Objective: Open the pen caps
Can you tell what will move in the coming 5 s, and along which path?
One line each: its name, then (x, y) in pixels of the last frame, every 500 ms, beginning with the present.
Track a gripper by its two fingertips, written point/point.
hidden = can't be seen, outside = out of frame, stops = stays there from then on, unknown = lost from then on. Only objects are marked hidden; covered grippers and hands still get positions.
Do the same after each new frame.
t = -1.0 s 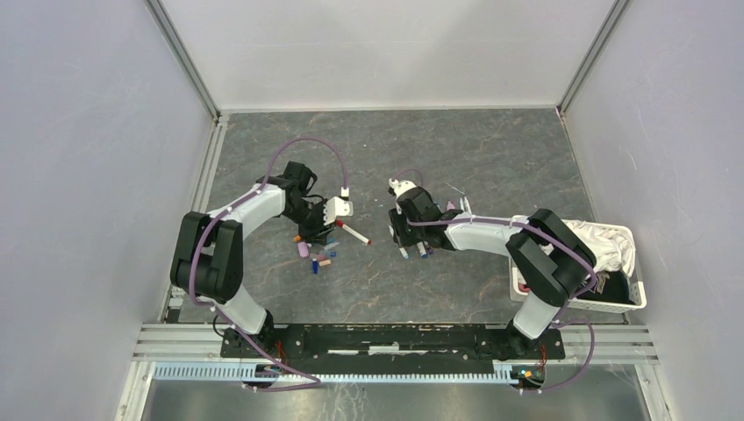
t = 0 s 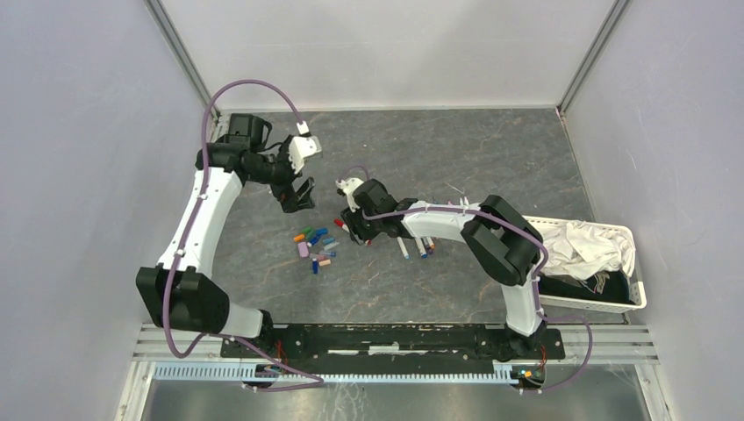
white marker with red end: (353, 233) (358, 237) (355, 250) (351, 258) (365, 266) (379, 274) (386, 259) (383, 246) stops
red pen cap: (338, 222) (344, 226) (335, 238) (330, 250) hidden hidden (334, 217) stops
robot's left gripper: (302, 176)/(314, 204) (307, 181)/(322, 206) (326, 218)/(325, 246) (334, 244)/(330, 259) (334, 254)/(334, 255) (330, 248)/(329, 249) (325, 225)/(324, 227) (333, 218)/(334, 227) (332, 205)/(339, 230) (287, 160)/(311, 177) (285, 214)/(311, 223)
robot's right gripper: (352, 238)/(361, 230) (363, 237)/(363, 237) (360, 247)/(360, 247) (354, 258)/(354, 258) (347, 264)/(349, 261) (353, 266)/(353, 266) (378, 264)/(378, 263) (378, 243)/(381, 241) (376, 241)/(391, 234) (415, 214)/(446, 203) (485, 222)/(519, 221)

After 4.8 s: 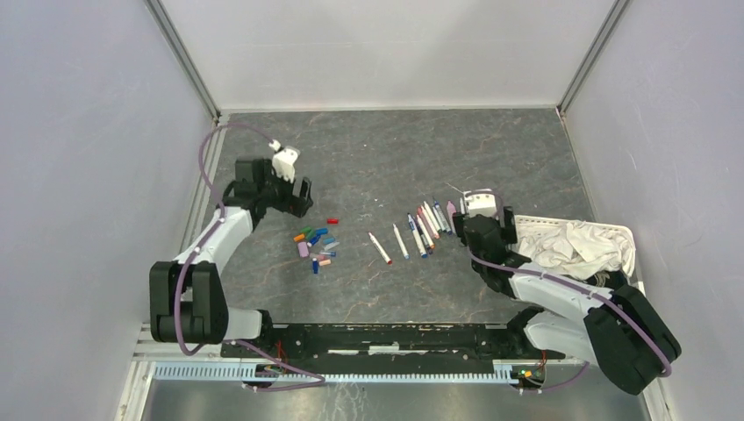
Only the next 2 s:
robot's right gripper: (470, 224)/(503, 220) (499, 212)/(533, 216) (505, 210)/(539, 213) (505, 203)/(540, 205) (504, 203)/(539, 204)

